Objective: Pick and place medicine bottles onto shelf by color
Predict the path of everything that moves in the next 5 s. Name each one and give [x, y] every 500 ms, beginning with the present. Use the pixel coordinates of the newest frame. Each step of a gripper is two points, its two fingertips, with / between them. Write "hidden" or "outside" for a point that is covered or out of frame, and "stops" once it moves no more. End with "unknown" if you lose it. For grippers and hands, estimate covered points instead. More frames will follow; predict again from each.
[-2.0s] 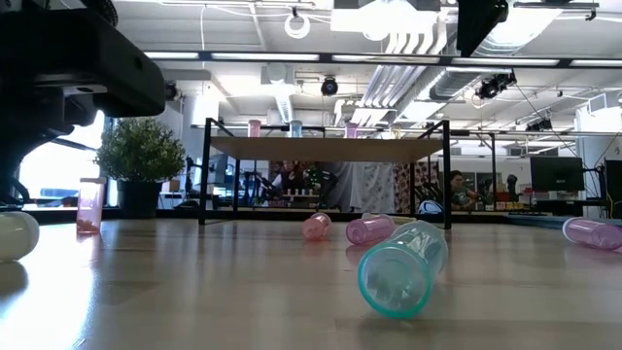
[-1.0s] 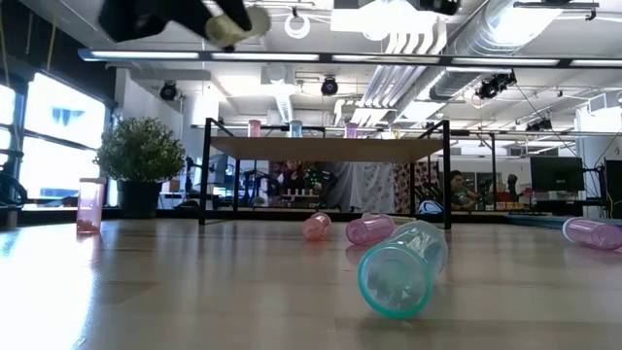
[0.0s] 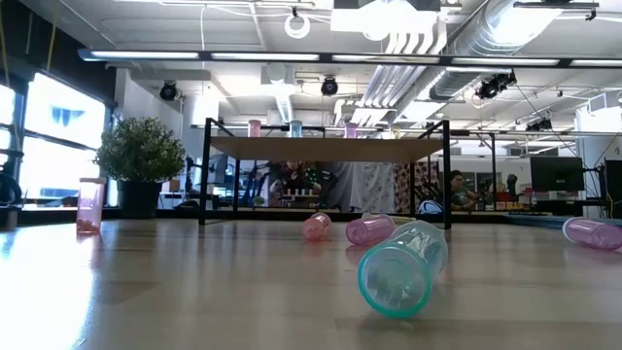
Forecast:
robot's left gripper: outside outside outside outside outside outside outside outside [310, 4]/outside [304, 14]/[315, 0] [304, 15]/[315, 1]
robot's right gripper: outside outside outside outside outside outside outside outside [388, 49]/[392, 56] [394, 94]/[399, 97] [392, 108]/[397, 110]

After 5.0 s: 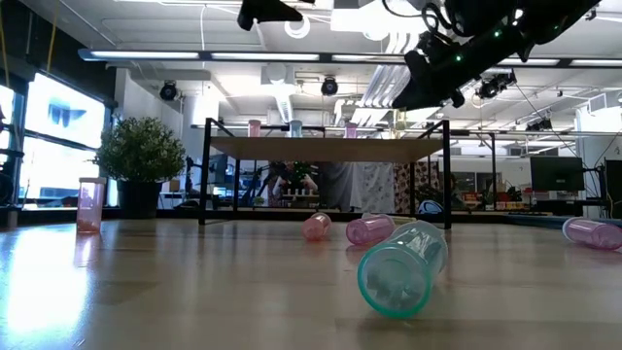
yellow medicine bottle: [400, 117] [400, 126] [401, 134] [401, 134] [401, 134] [400, 134] [400, 134] stops
robot's right gripper: [392, 108]/[397, 110] [393, 121]/[398, 123] [394, 124]/[400, 126] [395, 125]/[401, 126] [394, 123]/[399, 125] [392, 126]/[398, 128] [394, 126]/[400, 128] [394, 128]/[403, 130] [392, 124]/[400, 127] [389, 118]/[398, 121] [389, 117]/[398, 120]

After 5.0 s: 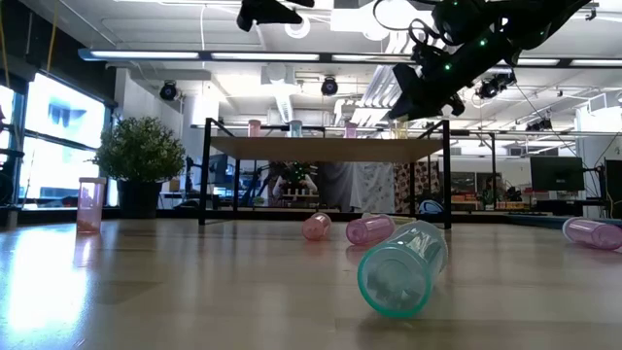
robot's left gripper: [303, 18]/[313, 6] [302, 21]/[312, 9] [299, 34]/[307, 22] [297, 37]/[304, 27] [299, 36]/[305, 25] [295, 43]/[301, 31] [294, 45]/[299, 34] stops
robot's right gripper: [389, 117]/[398, 120] [390, 97]/[399, 102] [399, 37]/[409, 50] [446, 51]/[465, 64] [537, 101]/[569, 109] outside outside outside outside outside outside

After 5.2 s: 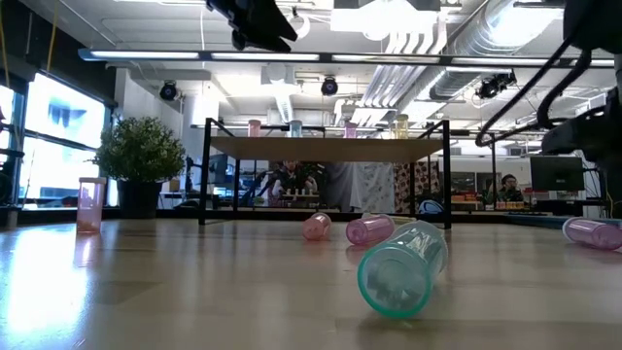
light blue medicine bottle: hidden [549, 151] [428, 83] [372, 23] [348, 52] [339, 55] [330, 46] [329, 46] [331, 49] [331, 50] [322, 61]
robot's left gripper: [290, 50]/[296, 40] [288, 50]/[296, 28] [290, 36]/[300, 7] [308, 30]/outside [309, 47]/[320, 13] [316, 72]/[330, 37] [318, 67]/[331, 32] [321, 62]/[331, 37] [323, 58]/[330, 40] [323, 57]/[329, 41] [321, 62]/[326, 47]
robot's right gripper: outside [559, 155]/[570, 161] [432, 95]/[436, 104] [376, 24]/[378, 34] [361, 70]/[362, 78] [349, 66]/[351, 75] [337, 52]/[338, 62] [337, 53]/[339, 63] [341, 57]/[342, 66] [340, 56]/[342, 68] [344, 39]/[349, 65]

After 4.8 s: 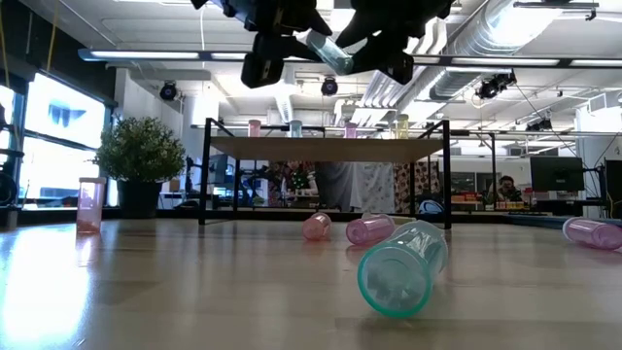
light blue medicine bottle: [329, 52] [310, 74] [277, 79] [272, 85] [280, 94] [286, 106] [292, 119] [293, 124] stops
robot's left gripper: [322, 59]/[328, 42] [304, 78]/[308, 66] [268, 79]/[272, 74] [268, 74]/[272, 70] [277, 88]/[280, 85] [283, 104]/[286, 102] [289, 107]/[293, 105] [290, 116]/[293, 114] stops
robot's right gripper: [340, 49]/[344, 73] [346, 32]/[352, 57] [343, 54]/[354, 73] [343, 57]/[355, 75] [349, 70]/[361, 85] [360, 84]/[372, 97] stops

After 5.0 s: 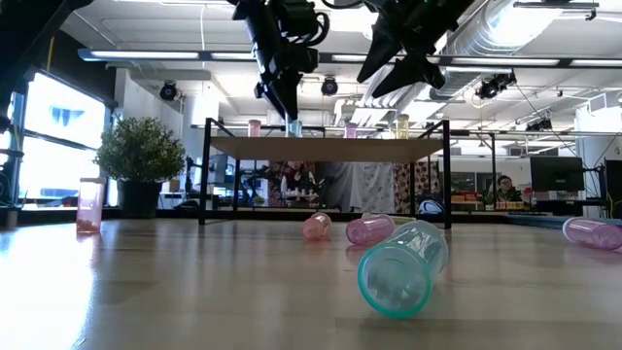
robot's left gripper: [290, 121]/[293, 119] [288, 121]/[292, 119] [293, 115]/[296, 113] [292, 100]/[295, 98] [259, 73]/[263, 69] [226, 48]/[231, 41] [166, 66]/[172, 58] [110, 84]/[116, 69] [86, 132]/[73, 122] [87, 168]/[78, 165] [98, 180]/[94, 178]
robot's right gripper: [360, 84]/[373, 98] [360, 84]/[373, 97] [360, 83]/[373, 97] [359, 83]/[372, 97] [362, 92]/[376, 105] [369, 104]/[383, 114] [370, 97]/[381, 110] [379, 69]/[387, 82] [387, 53]/[394, 67] stops

